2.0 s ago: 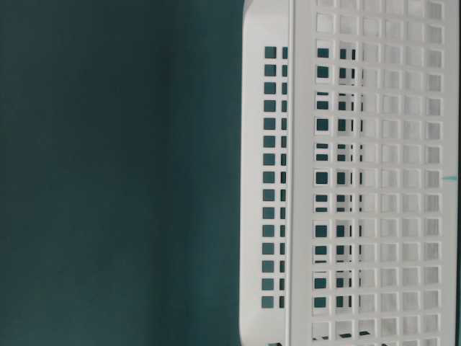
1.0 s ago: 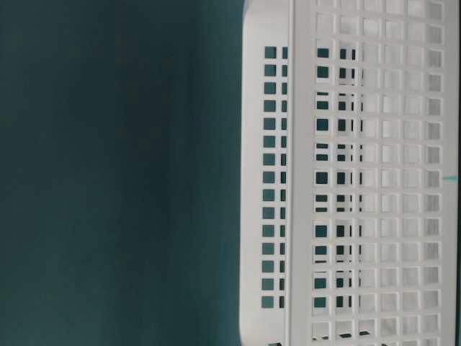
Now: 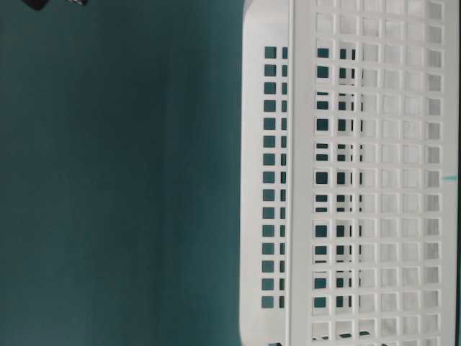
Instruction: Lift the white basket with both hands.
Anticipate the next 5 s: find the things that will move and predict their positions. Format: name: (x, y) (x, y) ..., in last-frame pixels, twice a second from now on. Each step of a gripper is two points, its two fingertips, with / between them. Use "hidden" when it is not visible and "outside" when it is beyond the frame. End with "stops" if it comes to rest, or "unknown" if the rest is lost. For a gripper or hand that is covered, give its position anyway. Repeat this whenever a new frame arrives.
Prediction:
white plastic basket: (350, 173) (350, 173) (350, 173) (350, 173) (350, 173) (350, 173) (344, 173) (317, 173) (193, 173) (77, 163) (21, 162)
left gripper: outside outside (238, 337)/(236, 339) (294, 323)/(292, 324) (342, 316)/(342, 318) (354, 332)/(364, 341) (348, 332)/(358, 341) (319, 336)/(329, 342) (195, 338)/(209, 344) (74, 325)/(90, 333) outside
right gripper: outside outside (270, 21)/(272, 17) (315, 28)/(317, 24) (351, 29)/(354, 25) (353, 18)/(362, 7) (346, 18)/(356, 7) (313, 17)/(326, 7) (190, 18)/(206, 10) (37, 11)/(50, 4) outside

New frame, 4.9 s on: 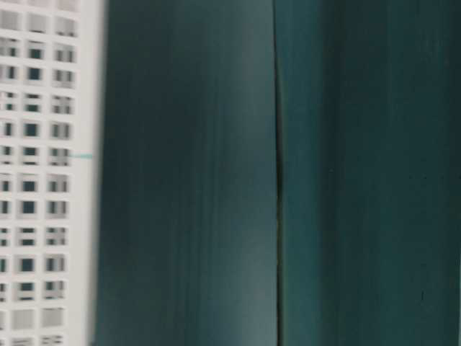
white plastic basket: (25, 160) (11, 166) hidden hidden hidden (5, 169) (32, 166) (110, 162) (209, 166) (289, 173) (323, 176)
left gripper: outside outside outside outside outside outside outside (137, 339)/(157, 345) (185, 341)/(203, 345) (267, 344)/(281, 345) (306, 342)/(322, 345)
right gripper: outside outside outside outside outside outside outside (148, 0)/(162, 0) (199, 2)/(214, 0) (283, 6)/(300, 0) (319, 11)/(340, 1)

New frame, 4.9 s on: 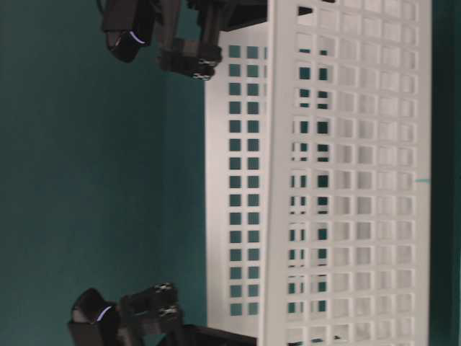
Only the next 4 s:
white plastic basket: (320, 176) (330, 175) (340, 174) (349, 173) stops
left gripper: (303, 343)/(318, 345) (313, 341)/(330, 345) (324, 338)/(342, 344) (331, 327)/(347, 335) (326, 293)/(329, 303) (309, 306)/(310, 312) (202, 327)/(204, 334) outside outside
right gripper: (314, 11)/(337, 1) (330, 11)/(348, 0) (347, 11)/(359, 0) (359, 19)/(366, 10) (354, 48)/(355, 43) (323, 30)/(324, 27) (221, 16)/(223, 12) outside outside

